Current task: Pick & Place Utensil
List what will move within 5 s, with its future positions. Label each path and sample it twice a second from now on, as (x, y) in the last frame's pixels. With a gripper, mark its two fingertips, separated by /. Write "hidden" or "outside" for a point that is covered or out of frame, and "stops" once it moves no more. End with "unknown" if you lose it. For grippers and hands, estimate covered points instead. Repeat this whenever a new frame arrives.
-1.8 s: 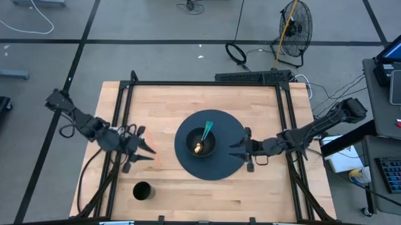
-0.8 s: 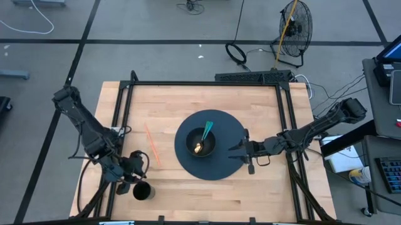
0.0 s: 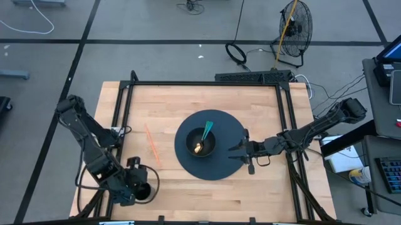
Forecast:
dark cup: (144, 191) (144, 191) (144, 191) (144, 191) (145, 191) (147, 187) (151, 179) (155, 172) (160, 158) (158, 152) (158, 150)
robot's left gripper: (145, 183)/(144, 188) (145, 180)/(144, 186) (144, 180)/(144, 186) (144, 179)/(144, 185) (144, 181)/(144, 182) (146, 181)/(145, 181) (149, 177)/(149, 177) (154, 168)/(154, 168) (158, 147)/(158, 147) (159, 135)/(159, 135) (158, 141)/(158, 141)
robot's right gripper: (228, 156)/(227, 150) (226, 158)/(226, 152) (226, 158)/(225, 152) (226, 158)/(225, 152) (226, 158)/(225, 152) (226, 158)/(225, 152) (225, 158)/(225, 152) (226, 158)/(225, 152) (226, 158)/(225, 152) (228, 158)/(228, 152) (231, 164)/(229, 158)

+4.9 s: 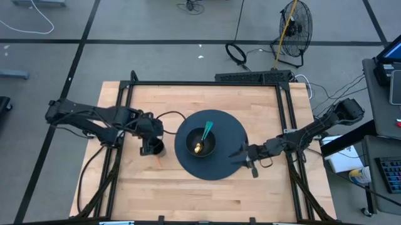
dark cup: (157, 148) (165, 159) (174, 171) (183, 182) (183, 181) (184, 180) (182, 181) (181, 182) (180, 182) (179, 180) (183, 180)
robot's left gripper: (156, 138)/(156, 138) (168, 157)/(168, 158) (177, 170)/(177, 170) (184, 171)/(184, 171) (184, 170)/(184, 171) (185, 169)/(185, 171) (184, 170)/(184, 171) (184, 170)/(183, 174) (183, 168)/(181, 175) (180, 168)/(179, 173) (184, 169)/(184, 169)

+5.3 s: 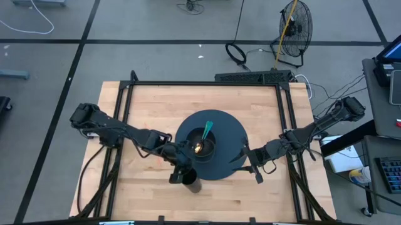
dark cup: (191, 181) (197, 190) (204, 192) (208, 189) (209, 189) (209, 189) (209, 189) (209, 189) (211, 187) (212, 184) (214, 182)
robot's left gripper: (192, 169)/(192, 169) (200, 179)/(200, 179) (207, 180)/(207, 181) (209, 177)/(208, 182) (206, 168)/(205, 174) (175, 153)/(175, 160) (167, 147)/(169, 153) stops
robot's right gripper: (231, 169)/(229, 162) (231, 169)/(229, 163) (236, 175)/(233, 169) (236, 175)/(234, 169) (236, 176)/(233, 169) (228, 189)/(225, 182) (214, 202)/(210, 196) (214, 202)/(210, 197) (215, 197)/(212, 191) (215, 193)/(215, 192) (216, 192)/(216, 192)

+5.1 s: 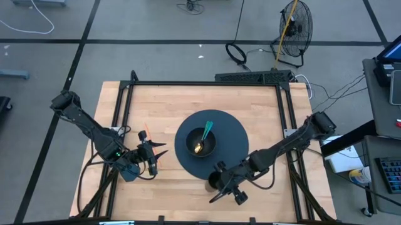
dark cup: (215, 182) (229, 164) (230, 150) (231, 137) (231, 128) stops
robot's left gripper: (167, 144)/(168, 150) (166, 144)/(168, 150) (167, 144)/(168, 150) (167, 144)/(168, 150) (166, 144)/(168, 150) (166, 144)/(168, 150) (166, 144)/(168, 150) (166, 145)/(168, 151) (144, 129)/(148, 132) (143, 127)/(147, 130) (141, 133)/(146, 135)
robot's right gripper: (218, 191)/(218, 191) (229, 172)/(229, 172) (229, 150)/(229, 150) (226, 135)/(226, 135) (227, 133)/(227, 133) (227, 135)/(227, 133) (227, 136)/(227, 131) (232, 134)/(232, 129) (234, 159)/(232, 152) (237, 168)/(235, 161) (238, 173)/(236, 167)

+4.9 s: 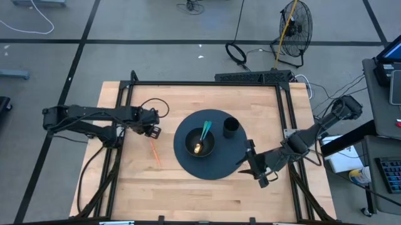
orange straw: (152, 144) (154, 145) (157, 146) (158, 146) (152, 146) (145, 145) (148, 144) (158, 147) (178, 156) (190, 165) (190, 166)
robot's left gripper: (144, 131)/(149, 133) (143, 136)/(150, 138) (147, 135)/(156, 137) (149, 135)/(157, 136) (150, 135)/(152, 136) (150, 136)/(150, 136) (156, 133)/(156, 133) (167, 136)/(167, 136) (182, 154)/(182, 154) (191, 165)/(191, 165) (192, 165)/(192, 165)
robot's right gripper: (238, 172)/(236, 165) (239, 178)/(237, 171) (240, 177)/(237, 171) (239, 178)/(237, 171) (239, 177)/(237, 171) (239, 177)/(237, 171) (239, 178)/(237, 171) (235, 167)/(234, 160) (221, 162)/(222, 155) (207, 165)/(206, 157) (200, 161)/(200, 153)

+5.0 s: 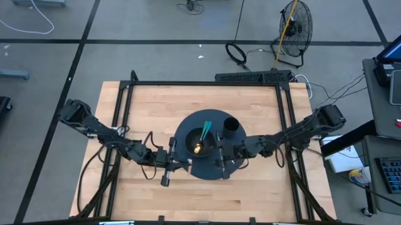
orange straw: (190, 166) (194, 164) (205, 165) (204, 165) (204, 164) (204, 162) (204, 161) (205, 162) (206, 162) (215, 147) (224, 131)
robot's left gripper: (192, 165)/(192, 165) (196, 162)/(196, 162) (208, 163)/(208, 163) (207, 165)/(207, 165) (207, 163)/(207, 163) (207, 162)/(207, 162) (205, 162)/(205, 162) (205, 161)/(205, 161) (204, 160)/(205, 163) (198, 160)/(198, 172) (179, 157)/(181, 169)
robot's right gripper: (200, 161)/(200, 153) (201, 162)/(200, 155) (201, 163)/(200, 157) (201, 162)/(200, 159) (201, 161)/(201, 161) (201, 161)/(200, 160) (201, 165)/(200, 158) (204, 164)/(204, 164) (204, 164)/(204, 164) (207, 158)/(207, 158) (228, 131)/(228, 131)

